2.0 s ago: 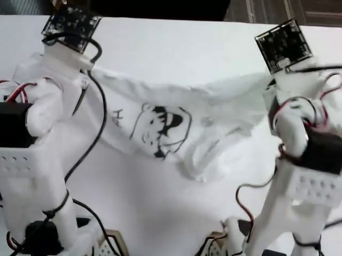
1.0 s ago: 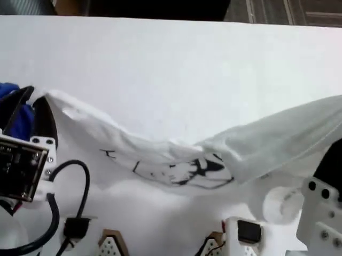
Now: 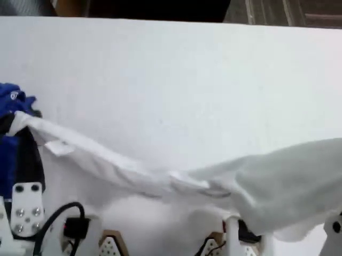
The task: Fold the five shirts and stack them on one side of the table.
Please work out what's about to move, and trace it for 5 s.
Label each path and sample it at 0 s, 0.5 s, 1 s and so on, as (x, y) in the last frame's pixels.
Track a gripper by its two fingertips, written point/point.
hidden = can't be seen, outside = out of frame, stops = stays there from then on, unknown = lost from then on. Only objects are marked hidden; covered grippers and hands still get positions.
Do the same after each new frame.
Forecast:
white printed T-shirt: (206, 181) (200, 163) (191, 158) (183, 154) (174, 149) (174, 149) (174, 149) (174, 148) (175, 146) (176, 144) (182, 139)
left gripper: (26, 125)/(14, 114) (61, 96)/(52, 89) (75, 97)/(68, 92) (89, 98)/(84, 95) (103, 99)/(99, 98) (103, 99)/(99, 98) (103, 99)/(99, 98) (104, 98)/(101, 96) (106, 97)/(103, 95) (108, 95)/(104, 93) (106, 89)/(102, 86)
right gripper: outside (341, 99)/(341, 91) (299, 105)/(301, 99) (257, 112)/(260, 108) (215, 118)/(219, 117) (209, 114)/(213, 112) (203, 109)/(207, 108) (207, 103)/(211, 102) (213, 97)/(217, 96) (219, 91)/(223, 89) (238, 73)/(242, 71)

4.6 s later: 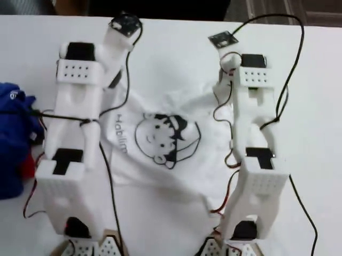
white printed T-shirt: (176, 144) (184, 137) (189, 131) (190, 125) (190, 125) (191, 135) (192, 147) (193, 155) (193, 158) stops
left gripper: (108, 95)/(105, 93) (105, 87)/(101, 85) (108, 81)/(104, 78) (111, 75)/(106, 73) (107, 79)/(103, 77) (114, 100)/(110, 97) (113, 134)/(108, 131) (110, 156)/(106, 152) (111, 162)/(106, 159) (111, 165)/(106, 161) (111, 166)/(106, 163)
right gripper: (220, 90)/(224, 88) (242, 69)/(246, 67) (254, 51)/(259, 49) (253, 42)/(258, 39) (253, 48)/(258, 46) (258, 72)/(263, 70) (255, 117)/(260, 115) (258, 164)/(262, 161) (260, 180)/(264, 177) (257, 186)/(262, 183) (254, 191)/(258, 188)

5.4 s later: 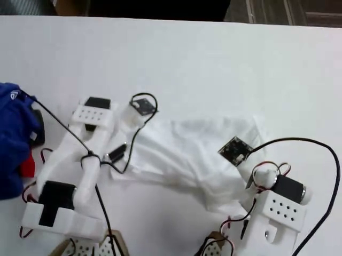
left gripper: (111, 166)/(106, 163) (113, 180)/(102, 166) (120, 157)/(111, 148) (126, 134)/(121, 130) (112, 122)/(108, 120) (126, 124)/(114, 119) (117, 122)/(112, 119) (123, 126)/(112, 121) (128, 123)/(115, 119) (134, 124)/(121, 120) (134, 123)/(121, 120)
right gripper: (248, 193)/(252, 190) (247, 194)/(256, 187) (243, 173)/(254, 166) (240, 151)/(252, 144) (240, 136)/(250, 131) (243, 134)/(248, 132) stops

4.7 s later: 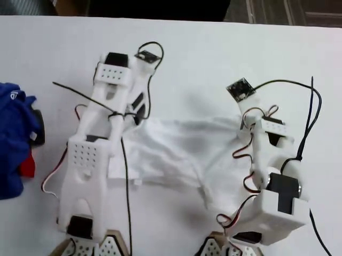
white printed T-shirt: (193, 159) (193, 159) (193, 159) (192, 158) (188, 155) (179, 148) stops
left gripper: (137, 125)/(125, 121) (132, 122)/(118, 119) (127, 120)/(114, 118) (121, 120)/(114, 118) (113, 117)/(109, 116) (99, 110)/(95, 109) (102, 111)/(94, 110) (104, 112)/(92, 111) (108, 113)/(93, 113) (119, 120)/(102, 120) (114, 143)/(100, 139)
right gripper: (243, 134)/(247, 132) (243, 134)/(247, 132) (243, 134)/(247, 132) (243, 134)/(247, 132) (240, 130)/(245, 128) (234, 121)/(238, 118) (232, 130)/(238, 127) (230, 140)/(239, 135) (227, 151)/(239, 145) (223, 167)/(235, 160) (219, 188)/(229, 179)

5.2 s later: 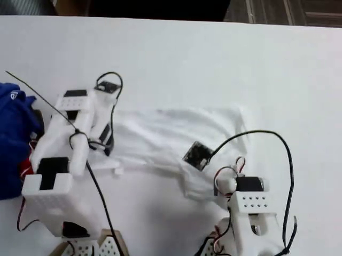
left gripper: (107, 156)/(96, 150) (112, 134)/(100, 132) (118, 140)/(109, 138) (120, 142)/(113, 141) (120, 142)/(113, 141) (120, 142)/(113, 141) stops
right gripper: (217, 198)/(227, 188) (211, 198)/(219, 186) (206, 199)/(212, 185) (206, 198)/(212, 179) (203, 196)/(209, 178) (194, 192)/(195, 185) (195, 190)/(197, 183) (199, 193)/(203, 177) (200, 202)/(206, 175) (199, 201)/(204, 177) (194, 189)/(196, 177)

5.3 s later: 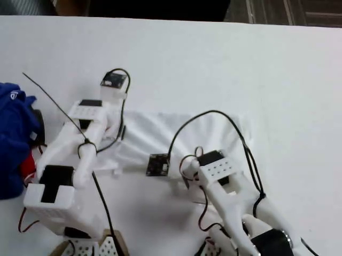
white printed T-shirt: (177, 148) (176, 147) (175, 143) (174, 142) (173, 142) (173, 141) (173, 141) (173, 140) (173, 140) (172, 138) (171, 137)
right gripper: (190, 182)/(191, 178) (184, 162)/(185, 157) (181, 146)/(182, 142) (193, 142)/(195, 137) (206, 137)/(208, 133) (209, 140)/(213, 133) (210, 145)/(216, 136) (214, 138)/(221, 129) (219, 127)/(226, 119) (204, 132)/(211, 125) (196, 134)/(201, 129)

